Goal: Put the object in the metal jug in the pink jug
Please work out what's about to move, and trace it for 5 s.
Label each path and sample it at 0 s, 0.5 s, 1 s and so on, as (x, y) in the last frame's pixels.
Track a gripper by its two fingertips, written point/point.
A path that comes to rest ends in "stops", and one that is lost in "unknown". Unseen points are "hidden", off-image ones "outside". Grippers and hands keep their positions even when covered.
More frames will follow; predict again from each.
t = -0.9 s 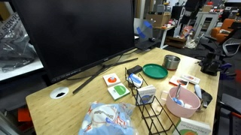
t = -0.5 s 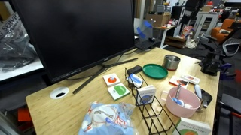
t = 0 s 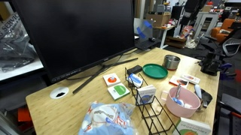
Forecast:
pink plastic jug: (182, 102) (182, 102) (182, 102) (182, 102) (182, 102) (182, 102) (182, 102) (182, 102) (182, 101) (182, 98) (182, 96)
blue and white brush: (181, 103) (181, 103) (181, 103) (181, 103) (181, 103) (181, 103) (181, 103) (181, 103) (180, 102) (179, 98) (177, 95)
shiny metal utensil: (178, 93) (178, 93) (178, 93) (178, 93) (178, 93) (178, 93) (178, 93) (178, 93) (178, 93) (180, 90) (181, 89)
gripper: (190, 20)/(184, 25) (193, 34)/(184, 39) (204, 56)/(194, 63) (209, 69)/(199, 77) (209, 70)/(198, 78) (204, 78)/(192, 85) (199, 82)/(186, 88) (200, 84)/(187, 89) (203, 86)/(190, 91) (200, 89)/(192, 92) (198, 90)/(194, 91)

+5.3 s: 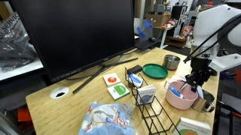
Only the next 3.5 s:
utensil with light blue handle: (201, 96) (201, 96) (199, 92) (196, 83) (192, 70) (186, 72) (183, 81) (184, 88)
gripper: (198, 90)/(194, 91) (197, 89)/(194, 91) (196, 85)/(192, 86) (193, 74)/(189, 75) (191, 61)/(187, 62) (184, 64)/(180, 64) (181, 74)/(177, 75) (181, 80)/(178, 81)

